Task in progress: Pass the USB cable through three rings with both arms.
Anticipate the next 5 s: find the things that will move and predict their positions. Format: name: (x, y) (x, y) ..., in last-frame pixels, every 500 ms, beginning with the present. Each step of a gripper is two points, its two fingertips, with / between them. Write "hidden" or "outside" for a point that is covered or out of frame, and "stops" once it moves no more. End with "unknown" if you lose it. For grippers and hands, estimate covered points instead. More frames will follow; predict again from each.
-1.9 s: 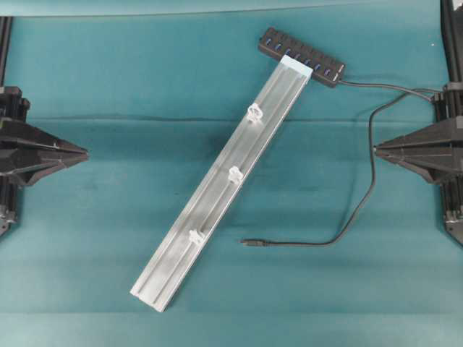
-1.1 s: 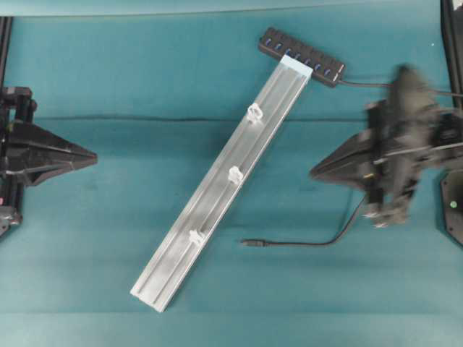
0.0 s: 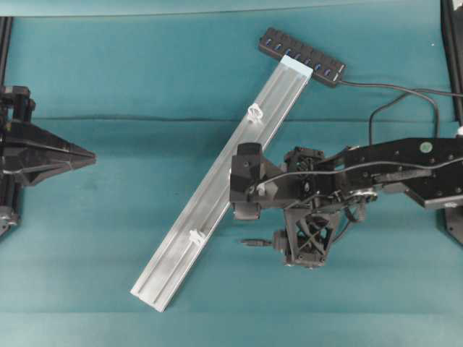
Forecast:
black USB cable: (372, 163) (372, 163) (372, 163) (372, 163) (372, 163) (372, 163) (372, 163) (373, 162) (378, 150) (385, 132) (391, 112)
robot's left gripper: (89, 156)/(89, 156) (80, 153)/(80, 153) (80, 153)/(80, 153) (75, 151)/(75, 151) (76, 151)/(76, 151) (75, 151)/(75, 151) (75, 152)/(75, 152) (75, 152)/(75, 152) (75, 151)/(75, 151) (76, 154)/(76, 154) (72, 152)/(72, 152)
robot's right gripper: (274, 250)/(276, 202) (268, 254)/(272, 210) (280, 258)/(282, 219) (282, 265)/(281, 225) (275, 266)/(275, 227) (275, 260)/(275, 229) (278, 252)/(278, 244) (278, 252)/(278, 245) (269, 237)/(268, 229) (275, 185)/(274, 177) (308, 132)/(308, 123)

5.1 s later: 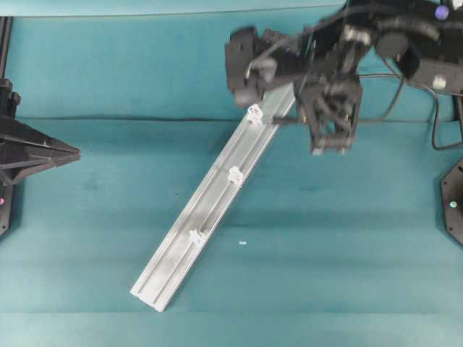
black USB cable: (391, 107) (387, 67) (387, 69) (387, 69) (386, 70) (385, 70) (386, 70) (385, 70) (381, 71) (372, 71) (366, 72)
robot's left gripper: (72, 152)/(72, 152) (71, 151)/(71, 151) (71, 151)/(71, 151) (71, 151)/(71, 151) (71, 151)/(71, 151) (68, 146)/(68, 147) (68, 146)/(68, 146) (68, 146)/(68, 146) (68, 146)/(68, 146) (70, 147)/(70, 147) (101, 144)/(101, 144)
robot's right gripper: (309, 124)/(307, 115) (305, 72)/(303, 64) (304, 62)/(301, 54) (309, 70)/(306, 63) (300, 77)/(296, 70) (294, 88)/(290, 82) (298, 85)/(294, 79) (296, 86)/(292, 80) (287, 92)/(283, 86) (276, 103)/(272, 97) (269, 110)/(265, 104)

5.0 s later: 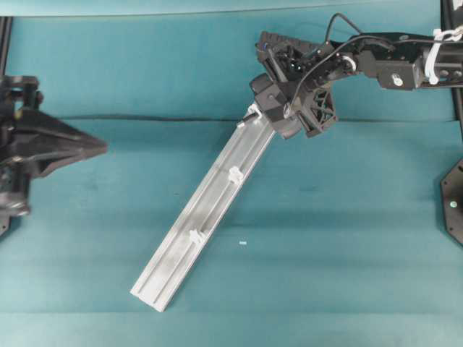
black USB cable: (365, 72) (364, 72) (364, 72) (364, 72) (364, 72) (364, 72) (364, 72) (364, 72) (362, 72) (353, 70) (348, 69)
robot's left gripper: (103, 143)/(103, 143) (146, 112)/(151, 142) (191, 98)/(206, 137) (223, 108)/(240, 143) (231, 102)/(249, 135) (242, 103)/(260, 135) (247, 118)/(251, 124) (247, 121)/(249, 123) (244, 122)/(246, 125) (226, 127)/(228, 130) (224, 130)/(225, 133)
robot's right gripper: (269, 110)/(265, 104) (266, 109)/(262, 103) (266, 110)/(262, 104) (265, 110)/(261, 104) (264, 112)/(260, 105) (263, 112)/(260, 105) (263, 111)/(260, 105) (263, 112)/(259, 106) (271, 129)/(254, 92) (266, 123)/(258, 83) (245, 131)/(236, 91)

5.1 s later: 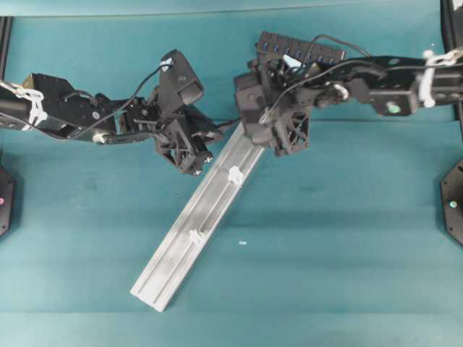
black USB cable: (347, 69) (347, 69) (347, 69) (347, 70) (346, 71) (346, 72) (346, 74) (346, 77) (346, 79) stops
robot's left gripper: (224, 130)/(225, 133) (224, 130)/(225, 133) (224, 130)/(225, 133) (224, 130)/(225, 132) (210, 126)/(223, 146) (185, 148)/(199, 185) (147, 141)/(156, 183) (129, 144)/(136, 186) stops
robot's right gripper: (248, 135)/(237, 97) (245, 135)/(233, 98) (239, 121)/(237, 116) (239, 122)/(237, 117) (241, 121)/(239, 116) (253, 128)/(250, 124) (263, 135)/(260, 131) (265, 137)/(261, 134) (261, 143)/(257, 140) (260, 146)/(256, 143) (259, 148)/(255, 145)

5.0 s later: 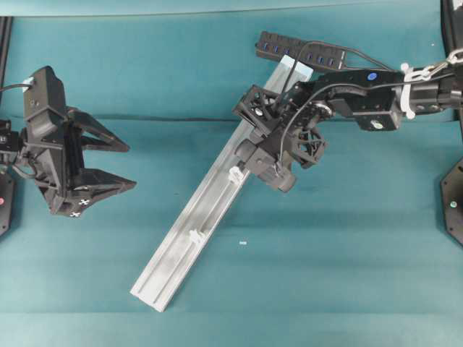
black USB cable: (344, 81) (344, 82) (340, 85) (339, 85) (339, 85) (339, 85) (339, 85) (339, 85) (338, 86) (336, 86) (334, 87)
robot's left gripper: (129, 144)/(136, 186) (128, 144)/(136, 187) (128, 145)/(136, 187) (144, 147)/(154, 184) (192, 156)/(206, 189) (219, 163)/(236, 191) (225, 169)/(240, 192) (233, 178)/(236, 184) (229, 180)/(232, 185) (224, 187)/(227, 190) (206, 202)/(208, 205)
robot's right gripper: (259, 148)/(255, 145) (256, 153)/(252, 149) (245, 167)/(241, 163) (242, 172)/(237, 168) (238, 165)/(234, 162) (238, 165)/(234, 162) (238, 165)/(234, 161) (238, 166)/(234, 162) (239, 167)/(235, 163) (253, 177)/(226, 144) (245, 174)/(221, 139)

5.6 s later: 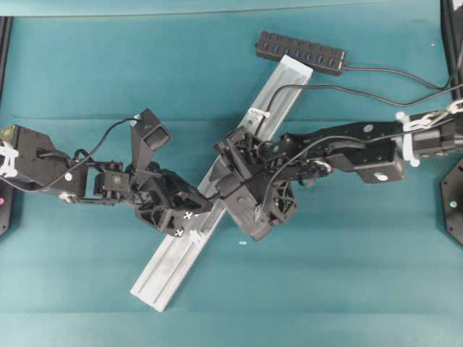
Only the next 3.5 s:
black USB cable: (331, 87) (331, 87) (331, 87) (331, 86) (330, 85) (329, 87) (327, 92) (325, 96)
robot's left gripper: (210, 201)/(212, 204) (211, 201)/(213, 204) (211, 201)/(213, 203) (212, 199)/(214, 202) (202, 192)/(220, 219) (173, 193)/(187, 222) (142, 212)/(151, 246) (141, 213)/(150, 246)
robot's right gripper: (231, 206)/(209, 172) (230, 203)/(212, 179) (220, 192)/(216, 187) (222, 192)/(218, 187) (224, 189)/(220, 184) (224, 193)/(219, 189) (223, 200)/(218, 196) (215, 208)/(210, 204)

